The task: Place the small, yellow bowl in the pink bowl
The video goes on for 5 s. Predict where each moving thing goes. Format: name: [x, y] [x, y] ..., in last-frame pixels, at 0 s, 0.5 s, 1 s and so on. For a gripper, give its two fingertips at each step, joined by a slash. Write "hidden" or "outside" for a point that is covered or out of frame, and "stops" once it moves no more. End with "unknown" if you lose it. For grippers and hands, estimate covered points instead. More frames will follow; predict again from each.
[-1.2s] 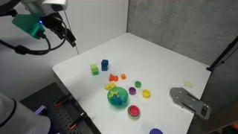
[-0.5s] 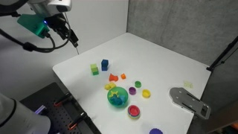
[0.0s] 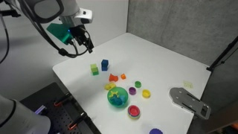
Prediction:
gripper: [90, 53]/[81, 46] [107, 61]/[99, 54] [123, 72]/[117, 64] [135, 80]/[130, 71] [138, 85]/[133, 76] [143, 94]/[139, 84] [146, 99]/[143, 89] [149, 103]/[146, 93] [150, 102]/[148, 96] [150, 100]/[149, 99] [147, 103]/[147, 102]

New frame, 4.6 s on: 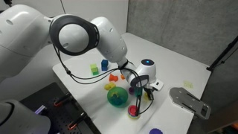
small yellow bowl: [148, 96] [146, 99] [142, 102] [136, 107] [134, 109] stops
gripper: [150, 100]/[149, 98] [147, 103]/[146, 102] [143, 105]/[143, 104] [136, 110]/[136, 109] [134, 110]/[134, 109] [134, 113]/[134, 112] [134, 113]/[134, 111] [136, 113]/[135, 103] [135, 106]/[133, 93] [135, 91]/[131, 80] [131, 78]/[125, 67]

